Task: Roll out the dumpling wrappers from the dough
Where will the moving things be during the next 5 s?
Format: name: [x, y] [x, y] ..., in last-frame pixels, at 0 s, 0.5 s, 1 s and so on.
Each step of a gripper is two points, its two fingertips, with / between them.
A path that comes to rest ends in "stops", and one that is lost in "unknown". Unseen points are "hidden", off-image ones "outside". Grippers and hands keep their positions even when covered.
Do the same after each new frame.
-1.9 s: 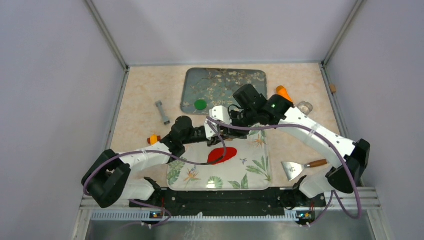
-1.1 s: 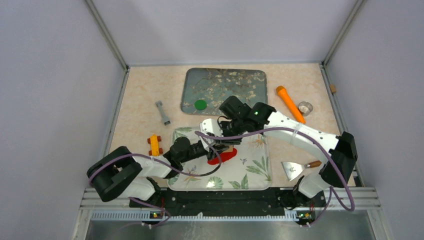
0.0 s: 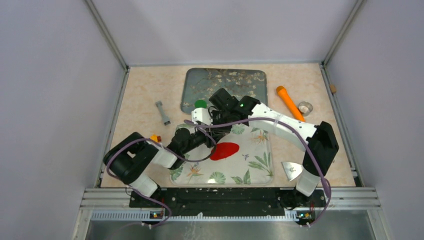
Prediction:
wooden dough roller: [218, 137] [224, 141] [226, 145] [228, 147] [229, 148] [230, 150] [233, 154] [233, 154] [231, 144] [231, 151] [232, 155]
robot's left gripper: [221, 130]/[225, 133] [226, 137]/[229, 141] [230, 142]/[233, 146] [232, 144]/[235, 148] [231, 142]/[234, 147] [234, 149]/[236, 153] [237, 154]/[239, 158] [235, 149]/[237, 153] [230, 141]/[233, 144] [232, 153]/[234, 156] [232, 158]/[233, 160]
robot's right gripper: [217, 131]/[217, 125] [221, 138]/[221, 132] [225, 142]/[225, 136] [227, 145]/[226, 138] [225, 142]/[225, 136] [227, 147]/[227, 141] [230, 152]/[230, 146] [227, 145]/[227, 139] [223, 137]/[223, 132] [223, 147]/[224, 142] [227, 151]/[227, 146]

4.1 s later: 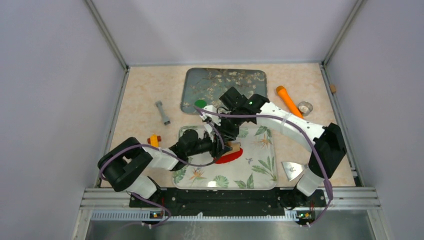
wooden dough roller: [231, 145] [232, 152] [231, 151] [231, 142] [233, 139] [235, 123] [234, 123] [233, 127] [232, 137] [237, 142] [248, 140]
robot's left gripper: [230, 145]/[232, 148] [233, 156]/[235, 159] [231, 154]/[232, 155] [230, 146]/[230, 146] [218, 122]/[227, 134] [232, 107]/[241, 122] [241, 112]/[243, 117] [243, 119]/[245, 124] [241, 125]/[243, 130] [243, 139]/[244, 143] [259, 135]/[260, 139]
robot's right gripper: [222, 141]/[223, 135] [225, 150]/[225, 144] [226, 147]/[226, 142] [223, 138]/[224, 132] [234, 127]/[237, 124] [238, 105]/[242, 106] [239, 109]/[243, 109] [239, 119]/[244, 117] [239, 124]/[242, 123] [240, 137]/[243, 136] [254, 132]/[258, 131]

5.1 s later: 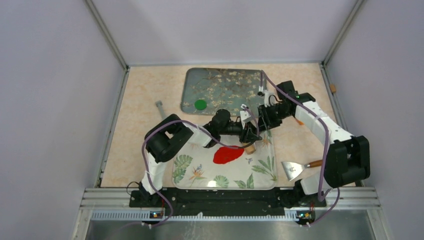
wooden dough roller: [251, 140] [237, 146] [224, 152] [220, 153] [231, 148] [220, 144] [232, 135] [237, 140] [227, 145] [230, 138] [240, 142]
white leaf-patterned tray: [225, 156] [225, 156] [225, 156] [225, 156] [234, 152] stops
red dough: [228, 154] [228, 154] [228, 154] [229, 154] [238, 150] stops
robot's left gripper: [262, 134]/[262, 138] [251, 132]/[252, 136] [230, 144]/[232, 147] [224, 150]/[227, 153] [241, 145]/[243, 148] [228, 143]/[231, 146] [237, 129]/[240, 133] [243, 135]/[246, 138] [234, 140]/[236, 144] [234, 135]/[236, 138] [247, 138]/[249, 142]
robot's right gripper: [256, 131]/[261, 130] [246, 130]/[250, 128] [227, 141]/[230, 139] [221, 146]/[224, 144] [239, 140]/[243, 139] [228, 139]/[231, 137] [236, 126]/[238, 124] [242, 131]/[245, 129] [233, 137]/[235, 135] [233, 131]/[235, 129] [246, 136]/[248, 133]

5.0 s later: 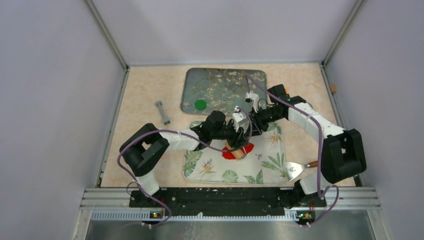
wooden dough roller: [240, 143] [230, 151] [229, 141] [236, 140] [228, 144] [241, 129] [238, 139] [229, 140] [241, 135] [252, 136] [258, 138]
robot's left gripper: [247, 139]/[249, 143] [237, 148]/[239, 151] [238, 133]/[241, 136] [244, 137]/[246, 140] [232, 141]/[234, 145] [252, 126]/[254, 129] [246, 135]/[247, 139] [233, 137]/[235, 140] [249, 132]/[251, 136] [261, 133]/[262, 137] [271, 132]/[272, 136]
robot's right gripper: [246, 136]/[248, 133] [236, 144]/[237, 141] [239, 129]/[240, 126] [245, 134]/[247, 132] [232, 137]/[234, 135] [252, 122]/[255, 122] [247, 133]/[250, 132] [235, 133]/[237, 132] [250, 129]/[253, 128] [259, 129]/[263, 128] [269, 130]/[273, 128]

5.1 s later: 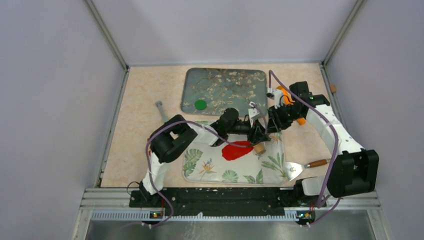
wooden dough roller: [260, 139] [243, 148] [247, 146] [254, 143] [263, 137] [252, 129] [213, 125] [181, 141] [178, 148] stops
white leaf-patterned tray: [235, 152] [235, 152] [235, 152] [235, 152] [243, 148] [248, 146] stops
red dough: [238, 151] [238, 151] [238, 151] [238, 151] [246, 147] [252, 145] stops
robot's left gripper: [269, 134]/[270, 138] [249, 143]/[250, 147] [257, 143]/[257, 147] [265, 139]/[265, 143] [274, 133]/[275, 137] [266, 117]/[268, 121] [220, 121]/[222, 125] [185, 138]/[190, 140] [181, 148]/[186, 149] [177, 144]/[187, 146] [182, 126]/[190, 129]
robot's right gripper: [267, 132]/[271, 129] [246, 140]/[249, 137] [252, 139]/[256, 136] [260, 135]/[264, 133] [270, 130]/[274, 128] [263, 114]/[267, 111] [239, 106]/[246, 102] [276, 98]/[287, 96] [303, 106]/[313, 106] [308, 102]/[317, 102] [314, 107]/[314, 107]

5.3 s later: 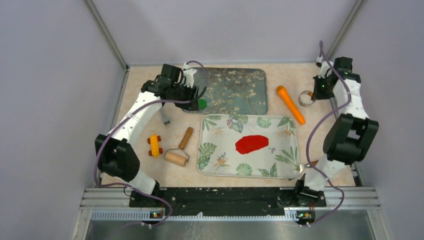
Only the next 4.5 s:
metal ring cutter: [306, 99] [261, 131] [252, 140] stops
robot's left gripper: [193, 107]/[199, 109] [205, 102]/[212, 103] [200, 107]/[208, 109] [199, 107]/[207, 108] [199, 109]/[207, 110] [198, 110]/[206, 111] stops
robot's right gripper: [312, 99]/[313, 99] [259, 132]/[259, 131] [254, 135]/[254, 135] [253, 135]/[254, 134] [253, 137]/[253, 136] stops

